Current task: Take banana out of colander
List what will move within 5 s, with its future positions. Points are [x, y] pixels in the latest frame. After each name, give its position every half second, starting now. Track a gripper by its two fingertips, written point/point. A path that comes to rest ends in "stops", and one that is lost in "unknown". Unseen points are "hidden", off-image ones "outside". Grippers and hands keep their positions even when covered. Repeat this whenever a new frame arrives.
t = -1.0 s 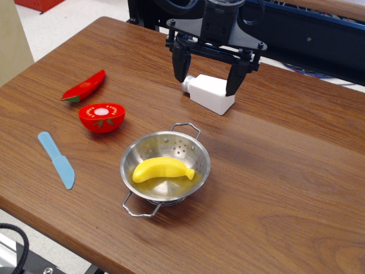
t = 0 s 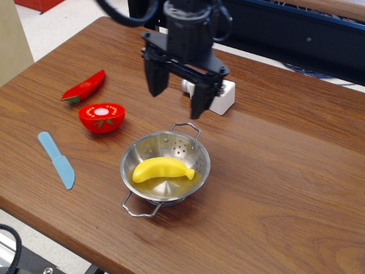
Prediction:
yellow toy banana: [162, 169] [162, 169] [162, 169] [163, 170] [164, 171] [165, 143] [168, 95] [159, 74] [137, 87] [151, 96] [157, 99]
black robot gripper: [155, 96]/[195, 119] [143, 130]/[172, 163] [145, 149]/[174, 184] [149, 163]/[176, 193] [153, 168]/[175, 192] [157, 140]/[175, 156] [160, 93]/[179, 100] [149, 75]/[168, 81] [128, 88]/[146, 94] [139, 96]/[162, 106] [134, 95]/[171, 108]

